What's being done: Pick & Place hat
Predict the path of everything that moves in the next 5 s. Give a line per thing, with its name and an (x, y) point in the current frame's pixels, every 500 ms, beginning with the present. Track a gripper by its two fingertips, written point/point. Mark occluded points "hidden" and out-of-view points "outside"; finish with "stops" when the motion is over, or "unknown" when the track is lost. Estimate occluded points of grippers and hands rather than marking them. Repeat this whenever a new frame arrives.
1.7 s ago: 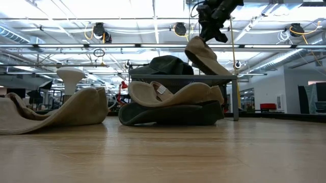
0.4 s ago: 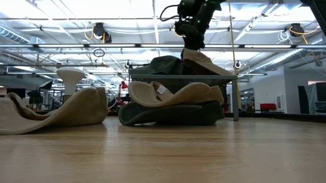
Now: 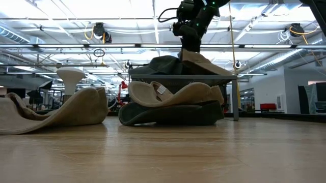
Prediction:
tan baseball cap: (176, 96) (176, 96) (176, 96) (176, 96) (176, 96) (176, 96) (176, 96) (176, 96) (177, 96) (181, 54) (164, 14)
robot's left gripper: outside outside outside outside outside (135, 4)/outside (132, 35)/(136, 31) (132, 73)/(147, 65) (141, 84)/(149, 81) (147, 63)/(147, 63) (138, 4)/(138, 4)
robot's right gripper: (181, 59)/(182, 59) (182, 53)/(184, 56) (184, 30)/(188, 36) (188, 2)/(194, 13) outside/(194, 2) outside outside outside outside outside outside

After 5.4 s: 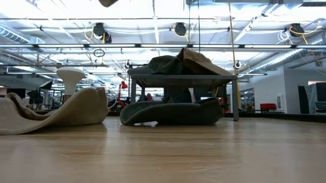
tan baseball cap: (110, 2) (100, 3) (106, 3) (123, 1) (133, 1) hidden hidden hidden (135, 1) (179, 5) (211, 8)

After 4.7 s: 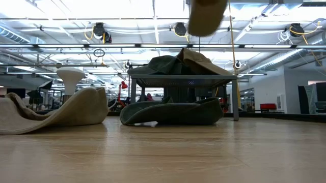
tan baseball cap: (208, 8) (213, 8) (219, 9) (203, 9) (191, 6) (203, 10) (202, 19) (219, 10) (229, 22) (217, 31) (215, 39)
robot's right gripper: outside outside outside outside outside outside (218, 2)/(218, 2) outside outside (204, 20)/(204, 21) (221, 11)/(221, 11)

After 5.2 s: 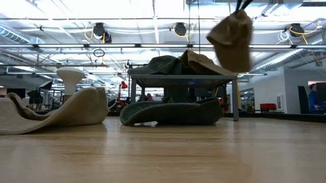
tan baseball cap: (204, 64) (204, 64) (201, 65) (198, 65) stops
tan baseball cap: (231, 41) (211, 49) (206, 56) (204, 58) (203, 60) (203, 60) (203, 58) (203, 58) (203, 58) (203, 58) hidden
dark green baseball cap: (161, 67) (161, 67) (158, 67) (156, 67) stops
robot's right gripper: (235, 15)/(236, 16) (213, 29)/(214, 29) (192, 42)/(192, 42) (187, 47)/(187, 48) (183, 64)/(184, 64) (180, 62)/(186, 63) (176, 46)/(189, 51) (168, 17)/(178, 28) outside (165, 21)/(163, 29) (191, 73)/(181, 69)

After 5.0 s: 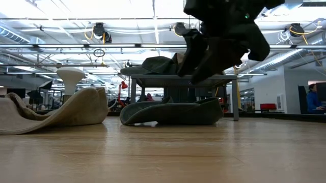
dark green baseball cap: (172, 113) (172, 113) (177, 99) (181, 88) hidden hidden hidden hidden hidden hidden hidden
robot's right gripper: (191, 73)/(181, 69) (179, 92)/(172, 86) (178, 114)/(172, 105) (180, 45)/(180, 45) outside outside outside outside outside outside outside

